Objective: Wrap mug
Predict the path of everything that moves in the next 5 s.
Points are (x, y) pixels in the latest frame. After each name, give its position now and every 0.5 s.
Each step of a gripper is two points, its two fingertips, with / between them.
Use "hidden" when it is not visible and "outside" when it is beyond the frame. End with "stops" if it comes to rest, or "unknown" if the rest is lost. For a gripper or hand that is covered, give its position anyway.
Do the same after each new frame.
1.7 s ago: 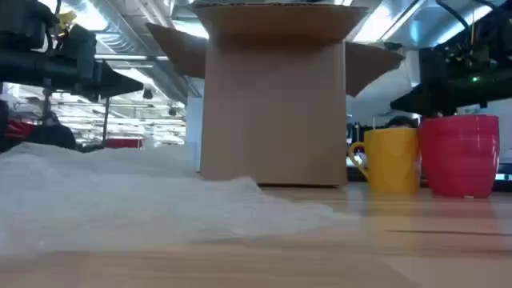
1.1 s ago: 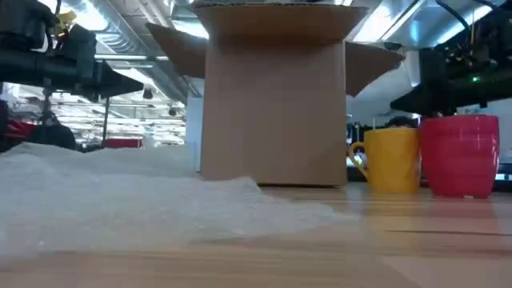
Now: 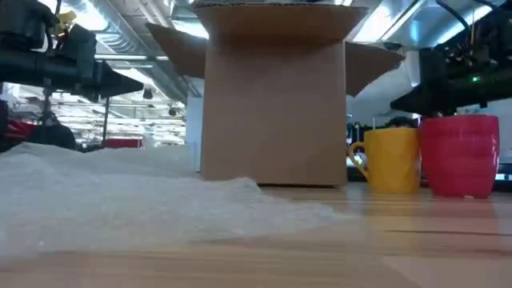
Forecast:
cardboard box: (274, 94) (274, 94) (274, 94) (274, 94) (274, 94) (274, 94) (274, 94) (274, 94) (274, 94) (274, 94) (259, 93)
right gripper: (390, 106)/(393, 104) (390, 106)/(393, 104) (390, 106)/(393, 104) (390, 106)/(393, 104) (390, 106)/(393, 104) (390, 106)/(393, 104) (390, 106)/(393, 104) (390, 106)/(393, 104) (389, 106)/(392, 104) (385, 101)/(387, 99) (364, 90)/(367, 87)

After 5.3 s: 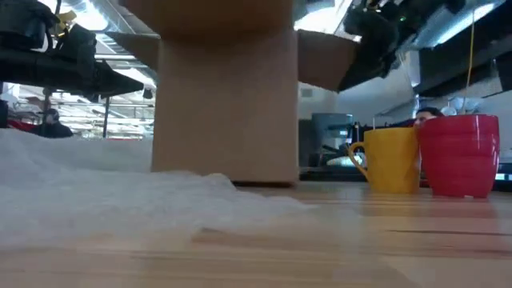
bubble wrap sheet: (110, 192) (112, 192) (112, 192) (112, 192) (112, 192) (113, 191) (113, 191) (114, 191) (115, 192) (132, 197) (160, 205)
left gripper: (143, 86)/(142, 85) (143, 86)/(142, 85) (143, 86)/(142, 85) (143, 86)/(142, 85) (126, 86)/(127, 84) (109, 85)/(112, 83) (93, 86)/(97, 84) (79, 98)/(83, 95) (67, 99)/(71, 96) (58, 96)/(63, 93) (51, 96)/(55, 92)
right gripper: (338, 90)/(341, 88) (402, 74)/(405, 72) (409, 82)/(418, 94) (410, 63)/(414, 91) (399, 61)/(420, 87) (389, 59)/(425, 83) (363, 57)/(417, 79) (273, 56)/(356, 79) (178, 92)/(303, 109) (184, 145)/(292, 155) (259, 193)/(306, 196)

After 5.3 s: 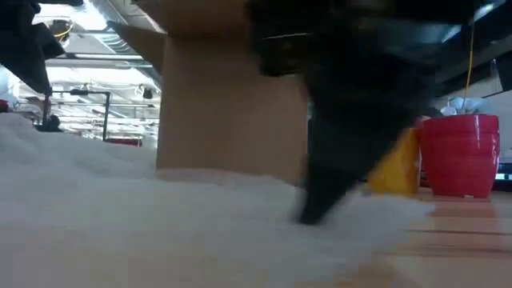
bubble wrap sheet: (176, 210) (231, 180) (285, 150) (251, 202) (240, 206) (250, 202) (257, 202) stops
left gripper: (46, 95)/(50, 92) (45, 91)/(50, 88) (43, 87)/(50, 84) (9, 138)/(11, 129) (0, 154)/(3, 145) (0, 162)/(4, 156) (0, 158)/(3, 151) (26, 142)/(28, 135) (70, 126)/(73, 121) (113, 110)/(118, 106) (130, 104)/(136, 100)
right gripper: (304, 222)/(314, 222) (313, 175)/(324, 175) (322, 129)/(334, 128) (386, 201)/(410, 200) (442, 215)/(455, 213) (492, 202)/(495, 199) outside outside outside (442, 122)/(406, 123) (444, 124)/(414, 124)

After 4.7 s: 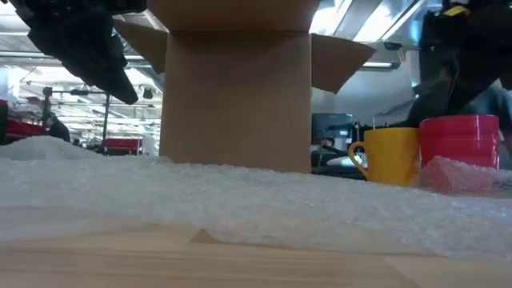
red mug: (459, 155) (463, 154) (462, 153) (458, 153) (455, 153) (456, 153) (456, 135) (453, 89) (417, 75) (323, 91) (265, 131)
left gripper: (130, 104)/(136, 100) (130, 104)/(136, 100) (130, 104)/(136, 100) (130, 103)/(135, 99) (128, 103)/(134, 99) (124, 102)/(131, 98) (122, 104)/(128, 100) (119, 109)/(125, 104) (92, 103)/(100, 98) (30, 99)/(33, 94) (0, 98)/(0, 93)
right gripper: (442, 122)/(406, 123) (446, 126)/(419, 124) (449, 128)/(428, 125) (451, 128)/(434, 124) (447, 123)/(434, 121) (451, 125)/(442, 122) (463, 119)/(460, 113) (455, 71)/(455, 65) (417, 48)/(419, 43) (311, 60)/(317, 57) (240, 107)/(249, 102)

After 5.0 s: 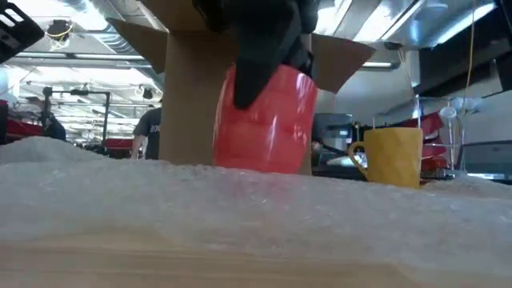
bubble wrap sheet: (262, 210) (264, 221) (264, 221) (264, 221) (264, 221) (264, 221) (264, 221) (264, 221) (292, 178) (295, 171) (298, 165)
red mug: (265, 131) (242, 128) (242, 127) stops
left gripper: (0, 98)/(0, 93) (0, 98)/(0, 93) (0, 96)/(0, 91) (0, 93)/(0, 87) (38, 85)/(41, 79) (86, 76)/(93, 70) (91, 118)/(97, 113) (93, 119)/(50, 111) (94, 115)/(46, 112) (96, 111)/(47, 111) (97, 106)/(48, 111)
right gripper: (240, 107)/(249, 102) (218, 77)/(268, 84) outside outside outside outside outside (496, 196)/(507, 198) (358, 45)/(365, 48) (305, 43)/(312, 47) (252, 41)/(260, 45)

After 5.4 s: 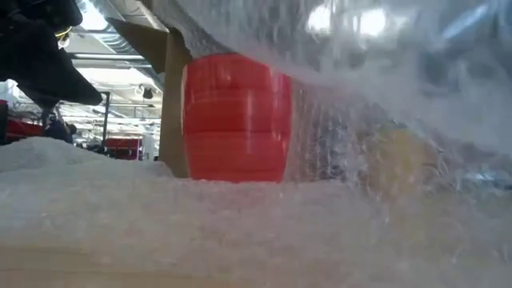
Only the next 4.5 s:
bubble wrap sheet: (300, 160) (300, 160) (299, 160) (296, 160) (286, 155) (278, 151) (235, 155) (194, 156) (181, 155) (182, 159)
left gripper: (98, 102)/(48, 110) (98, 103)/(48, 110) (98, 104)/(48, 111) (98, 106)/(48, 111) (85, 107)/(39, 112) (40, 110)/(17, 114) outside outside (4, 144)/(0, 146) (17, 141)/(0, 147)
right gripper: (210, 40)/(218, 44) (211, 20)/(219, 24) (205, 9)/(214, 13) (188, 12)/(198, 16) (213, 14)/(224, 17) (210, 25)/(222, 28) (175, 41)/(187, 44) (82, 58)/(93, 60) (72, 78)/(80, 77) (102, 87)/(110, 84)

